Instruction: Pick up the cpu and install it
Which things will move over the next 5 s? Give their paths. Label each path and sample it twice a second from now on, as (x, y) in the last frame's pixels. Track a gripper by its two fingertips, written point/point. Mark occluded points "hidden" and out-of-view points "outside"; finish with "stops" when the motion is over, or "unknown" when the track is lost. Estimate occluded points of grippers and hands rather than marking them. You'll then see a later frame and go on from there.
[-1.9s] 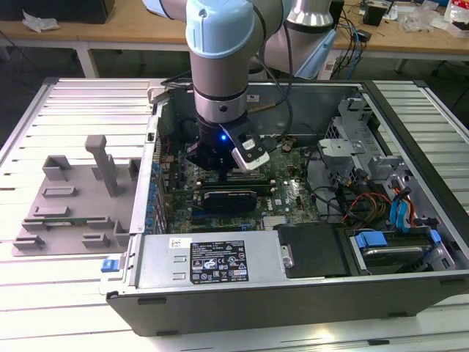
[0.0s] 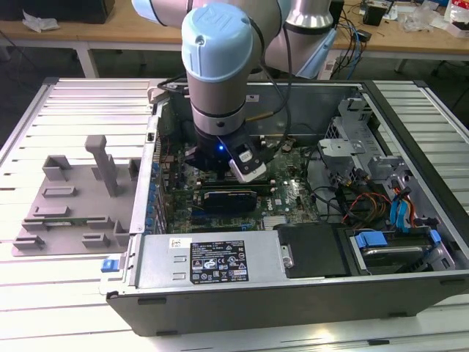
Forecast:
gripper: (222, 177)/(222, 177) (220, 177)/(220, 177) (218, 177)/(217, 177) (217, 178)/(217, 178) (217, 173)/(217, 173) (220, 172)/(220, 172) (232, 168)/(232, 168) (232, 162)/(232, 162) (242, 162)/(242, 162) stops

